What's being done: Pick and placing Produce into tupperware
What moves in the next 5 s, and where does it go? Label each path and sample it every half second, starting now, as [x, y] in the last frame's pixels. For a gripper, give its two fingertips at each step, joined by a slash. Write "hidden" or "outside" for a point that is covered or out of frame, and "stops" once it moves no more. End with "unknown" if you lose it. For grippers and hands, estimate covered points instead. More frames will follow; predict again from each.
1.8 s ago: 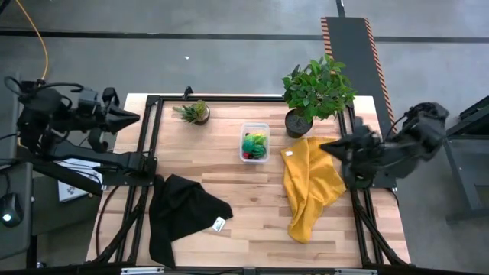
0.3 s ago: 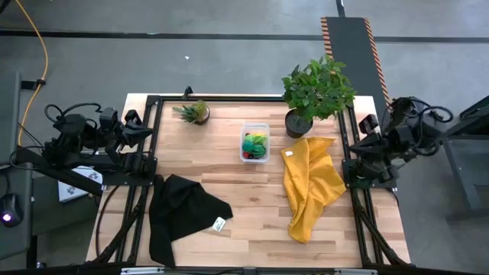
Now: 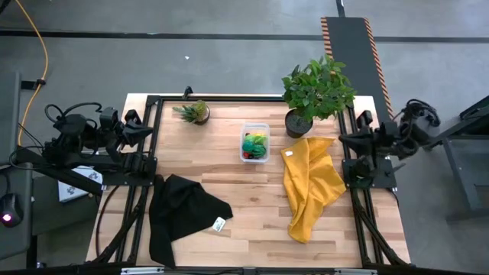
robot's right gripper: [339, 140]/[339, 140] [326, 130]/[326, 130] [328, 136]/[328, 136] [312, 145]/[312, 145] [305, 139]/[305, 139] [303, 148]/[303, 148] [302, 154]/[302, 154] stops

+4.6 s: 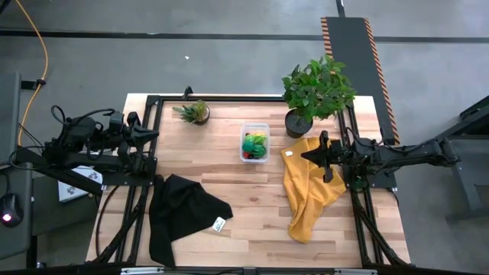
robot's left gripper: [160, 133]/[160, 133] [160, 133]/[160, 133] [160, 134]/[160, 134] [160, 134]/[160, 134] [160, 134]/[160, 134] [160, 134]/[160, 134] [160, 135]/[160, 135] [159, 137]/[159, 137] [142, 137]/[142, 137] [155, 150]/[155, 150] [175, 162]/[175, 162]
robot's right gripper: [301, 155]/[301, 155] [304, 154]/[304, 154] [300, 162]/[300, 162] [300, 166]/[300, 166] [304, 165]/[304, 165] [307, 161]/[307, 161] stops

